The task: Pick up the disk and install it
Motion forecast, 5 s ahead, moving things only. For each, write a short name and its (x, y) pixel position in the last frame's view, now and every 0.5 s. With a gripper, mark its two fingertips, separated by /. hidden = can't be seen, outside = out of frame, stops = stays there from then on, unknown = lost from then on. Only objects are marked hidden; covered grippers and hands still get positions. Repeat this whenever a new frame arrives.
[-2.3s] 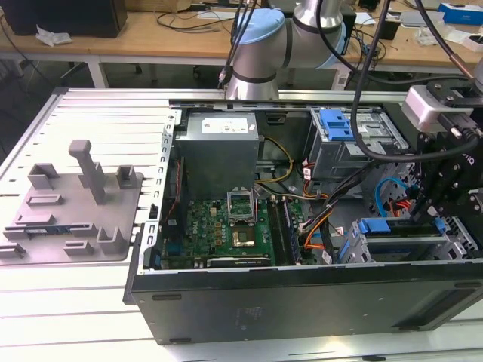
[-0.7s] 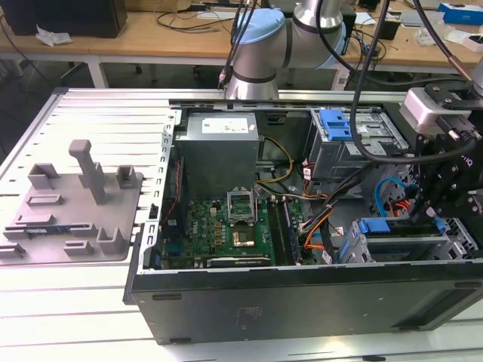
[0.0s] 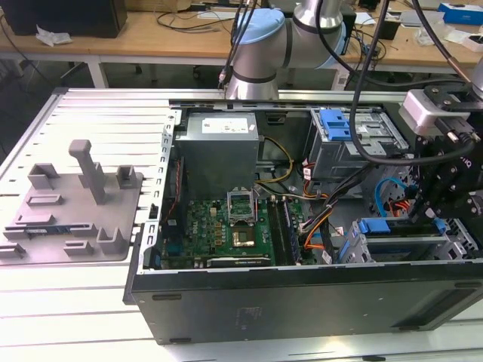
gripper: (416, 218)/(419, 222) (415, 212)/(423, 225) (422, 204)/(429, 216) (427, 195)/(435, 207) (431, 184)/(440, 196) (431, 179)/(440, 191) (431, 179)/(440, 191) (431, 179)/(440, 191) (432, 180)/(441, 191) (432, 180)/(442, 190) (435, 183)/(445, 193)

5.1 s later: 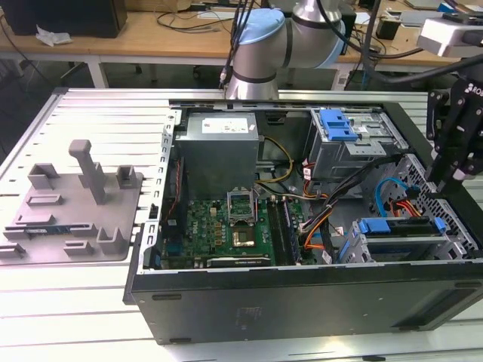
gripper: (435, 182)/(445, 193) (428, 180)/(438, 190) (421, 176)/(431, 186) (417, 178)/(427, 188) (414, 181)/(424, 191) (412, 183)/(422, 193) (411, 187)/(422, 197) (408, 191)/(417, 201) (410, 194)/(413, 198) (411, 197)/(414, 200) (411, 198)/(414, 202)

